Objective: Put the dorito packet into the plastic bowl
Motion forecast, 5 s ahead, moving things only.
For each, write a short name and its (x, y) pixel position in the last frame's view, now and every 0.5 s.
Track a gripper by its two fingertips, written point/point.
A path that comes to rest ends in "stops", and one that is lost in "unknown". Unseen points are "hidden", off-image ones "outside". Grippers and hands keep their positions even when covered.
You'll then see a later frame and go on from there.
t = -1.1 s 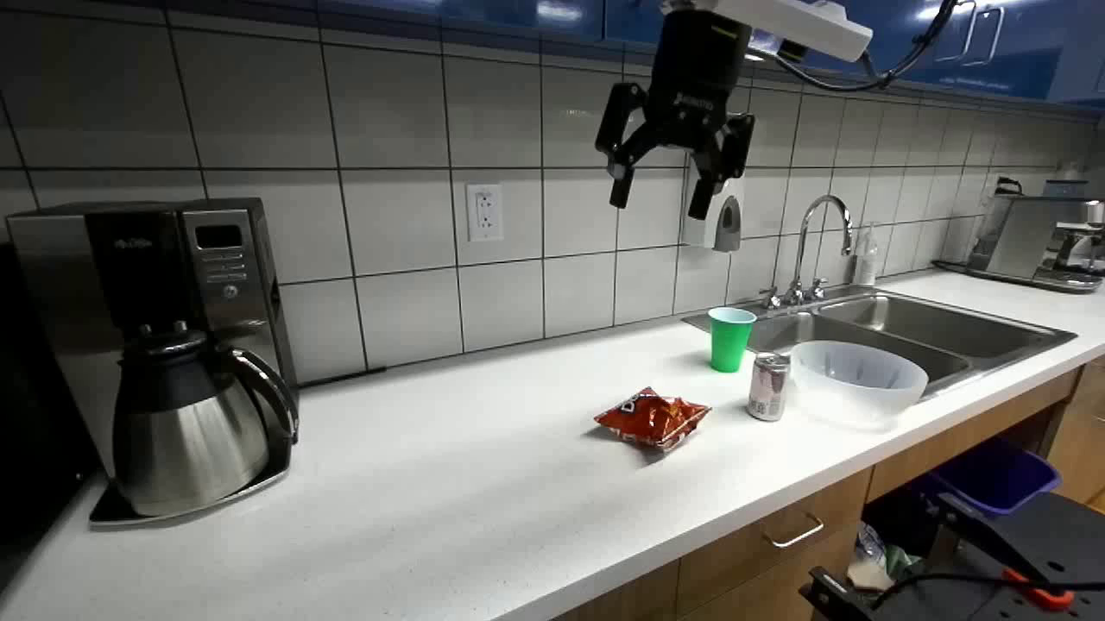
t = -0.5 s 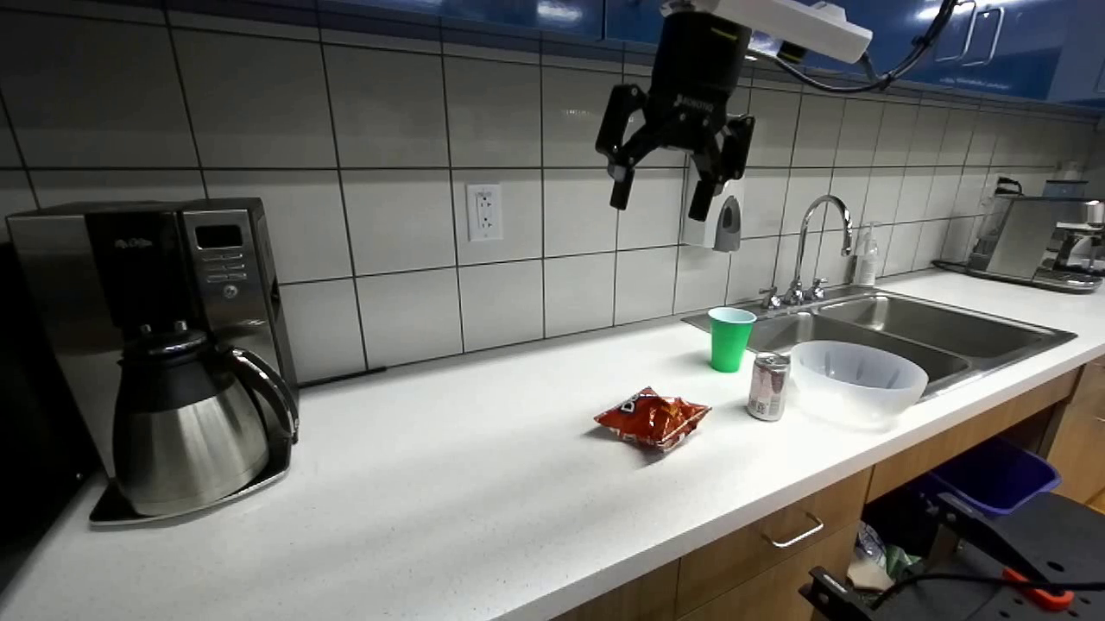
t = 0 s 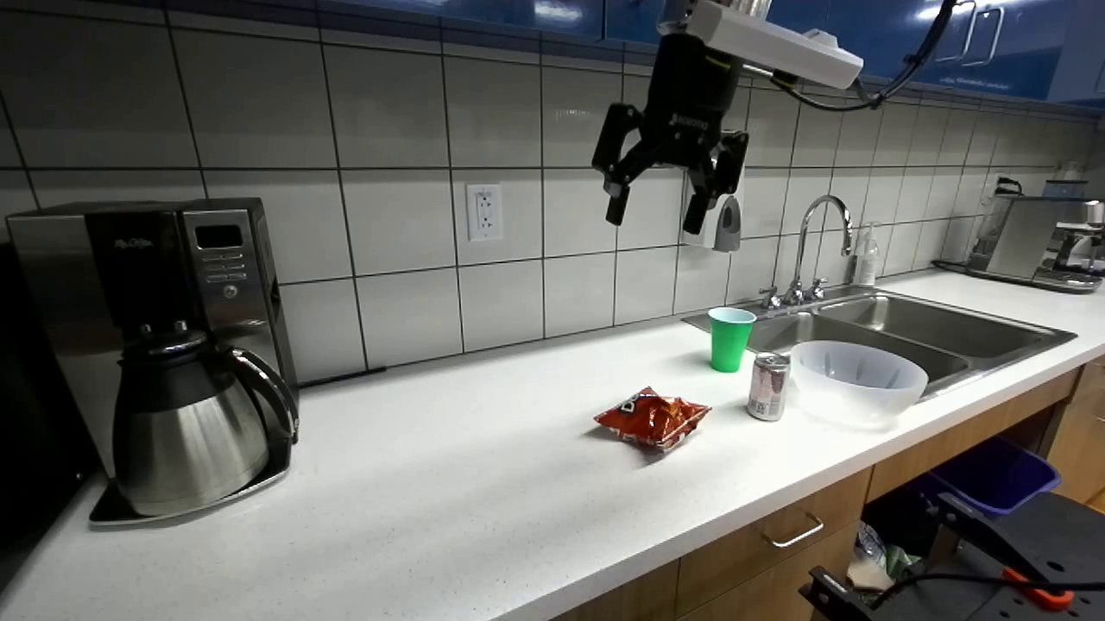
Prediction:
gripper: (685, 231)/(617, 224) (680, 259)/(617, 262) (700, 281)/(648, 292) (694, 295)/(653, 309) (680, 317)/(648, 337) (683, 335)/(658, 360) (667, 353)/(643, 379) (661, 367)/(640, 396) (660, 378)/(640, 407) (656, 393)/(644, 412) (658, 405)/(657, 406)

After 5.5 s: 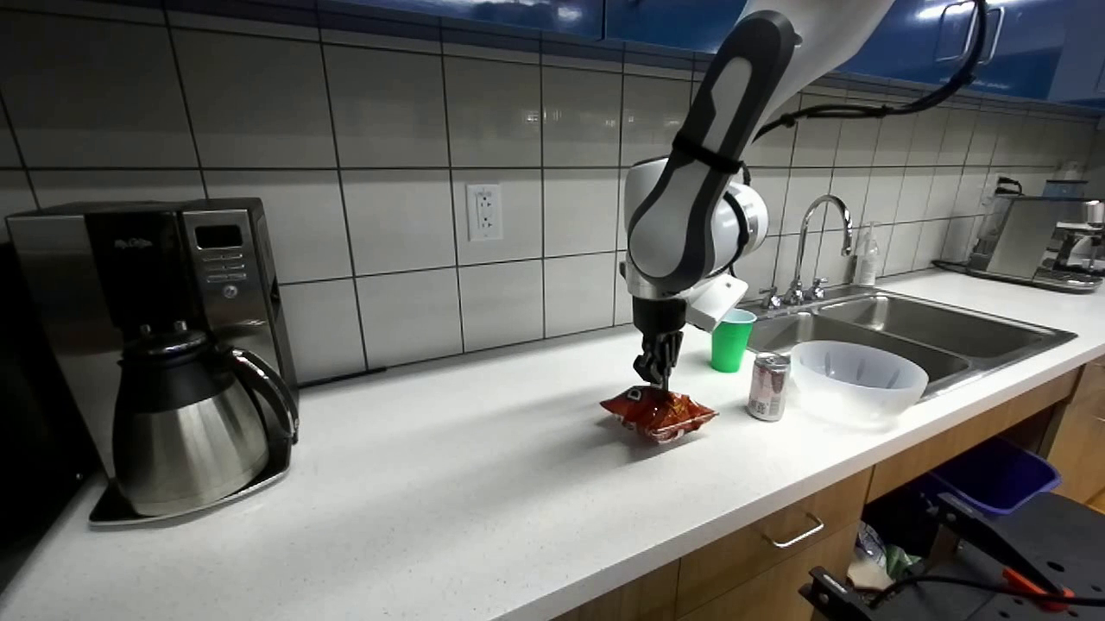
red Doritos packet: (658, 412) (658, 360) (689, 330) (739, 307) (796, 304) (846, 318) (872, 341) (872, 370) (872, 388) stops
gripper: (660, 398)/(660, 398) (661, 347)/(661, 348) (693, 317)/(693, 317) (743, 292)/(743, 292) (802, 290)/(801, 290) (854, 303)/(854, 303) (882, 327)/(882, 328) (894, 343)/(881, 347) (877, 328)/(838, 339) (841, 303)/(795, 312) unknown

